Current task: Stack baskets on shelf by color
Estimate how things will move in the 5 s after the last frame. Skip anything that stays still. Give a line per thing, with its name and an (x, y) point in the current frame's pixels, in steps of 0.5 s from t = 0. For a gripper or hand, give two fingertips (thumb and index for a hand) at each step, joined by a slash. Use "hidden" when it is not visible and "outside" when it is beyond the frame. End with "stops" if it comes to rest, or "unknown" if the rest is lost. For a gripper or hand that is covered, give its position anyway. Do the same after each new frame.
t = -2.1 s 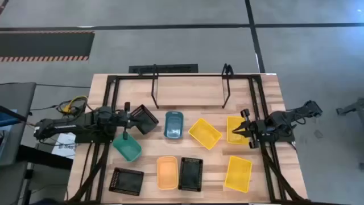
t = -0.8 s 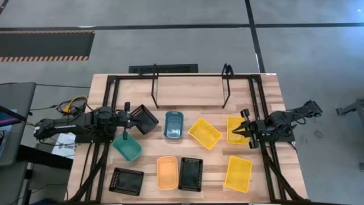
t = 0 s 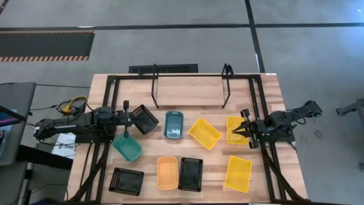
robot's left gripper: (144, 120)/(144, 120) (143, 107)/(143, 107) (136, 95)/(136, 95) (138, 98)/(138, 98) (142, 105)/(142, 105) (133, 93)/(133, 97) (126, 83)/(127, 90) (126, 84)/(128, 90) (126, 97)/(131, 101) (130, 106)/(135, 111) (131, 107)/(135, 112)
robot's right gripper: (232, 133)/(232, 131) (241, 124)/(241, 122) (254, 107)/(253, 105) (252, 106)/(252, 104) (251, 106)/(250, 105) (259, 99)/(259, 97) (262, 79)/(263, 77) (261, 80)/(262, 76) (262, 81)/(263, 70) stops

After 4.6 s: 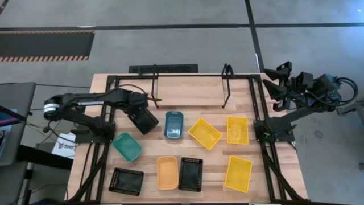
black slotted basket: (143, 120) (144, 120) (144, 120) (145, 120) (148, 117) (158, 104) (169, 90) (173, 86) (172, 87) stops
robot's left gripper: (132, 108)/(136, 113) (130, 108)/(134, 112) (134, 112)/(137, 116) (135, 114)/(135, 114) (135, 108)/(135, 108) (131, 74)/(131, 74) (161, 67)/(161, 67) (174, 75)/(174, 75) (169, 74)/(169, 74) (169, 75)/(169, 75) (168, 78)/(168, 78)

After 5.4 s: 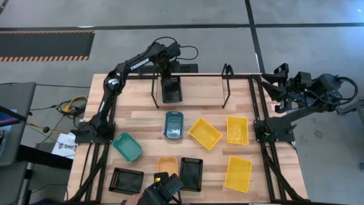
yellow basket: (238, 130) (238, 130) (238, 130) (238, 130) (238, 130) (238, 130) (238, 130) (238, 130) (238, 131) (236, 129) (226, 118)
robot's left gripper: (168, 78)/(168, 78) (168, 77)/(168, 79) (172, 77)/(173, 80) (170, 68)/(171, 72) (164, 66)/(165, 70) (160, 73)/(160, 77) stops
robot's right gripper: (261, 84)/(261, 75) (261, 84)/(261, 75) (249, 93)/(249, 85) (239, 110)/(241, 105) (245, 124)/(249, 117) (244, 117)/(247, 110) (240, 120)/(243, 113) (238, 120)/(240, 114) (235, 120)/(238, 114) (236, 121)/(238, 117) (237, 117)/(237, 116)

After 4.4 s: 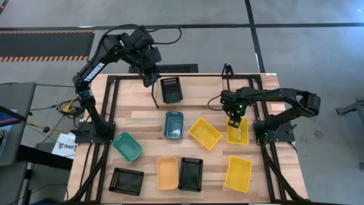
yellow basket: (238, 131) (228, 120) (218, 110) (216, 102) (214, 93) stops
yellow basket: (205, 134) (201, 132) (198, 130) stops
hand on the right: outside outside outside outside outside (244, 195)/(247, 188) (239, 196)/(242, 188) (236, 194)/(238, 184) (234, 195)/(235, 185) outside outside
robot's left gripper: (159, 73)/(160, 77) (159, 73)/(160, 77) (159, 73)/(160, 77) (159, 73)/(160, 77) (159, 74)/(160, 79) (161, 77)/(161, 82) (160, 77)/(161, 82) (160, 77)/(161, 81) (160, 77)/(161, 81) (162, 86)/(164, 91) (171, 116)/(172, 120)
robot's right gripper: (235, 121)/(238, 116) (238, 118)/(238, 118) (223, 98)/(223, 98) (209, 82)/(209, 82) (210, 83)/(210, 83) (213, 78)/(213, 78) (214, 83)/(214, 83) (213, 81)/(213, 81) (213, 83)/(212, 80) (204, 72)/(204, 68) (214, 78)/(214, 73)

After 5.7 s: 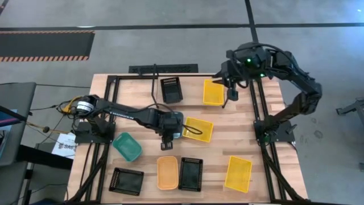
dark teal-blue basket: (173, 125) (173, 125) (173, 125) (173, 123) (177, 109) (184, 89) (191, 80) (191, 82) (191, 85) (191, 88) (191, 91)
robot's left gripper: (172, 133)/(172, 137) (170, 135)/(171, 139) (168, 137)/(168, 142) (171, 137)/(171, 138) (179, 124)/(179, 124) (186, 103)/(186, 103) (192, 92)/(192, 92) (190, 96)/(190, 96) (189, 101)/(189, 101) stops
robot's right gripper: (212, 83)/(212, 78) (209, 85)/(209, 80) (208, 86)/(207, 81) (208, 86)/(207, 81) (207, 85)/(206, 80) (224, 71)/(223, 64) (238, 74)/(236, 67) (232, 74)/(231, 67) stops

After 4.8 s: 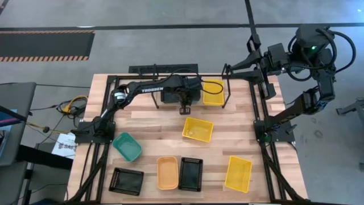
robot's left gripper: (189, 103)/(189, 103) (189, 101)/(189, 104) (187, 92)/(188, 97) (169, 82)/(171, 88) (158, 92)/(158, 99) (154, 99)/(154, 106) (154, 103)/(154, 110) (153, 105)/(153, 112) stops
robot's right gripper: (231, 76)/(229, 69) (231, 76)/(229, 69) (230, 80)/(228, 73) (219, 99)/(218, 94) (198, 130)/(198, 126) (193, 154)/(193, 150) (194, 168)/(194, 163) (185, 161)/(185, 155) (192, 162)/(191, 156) (187, 161)/(187, 156) (187, 160)/(186, 157)

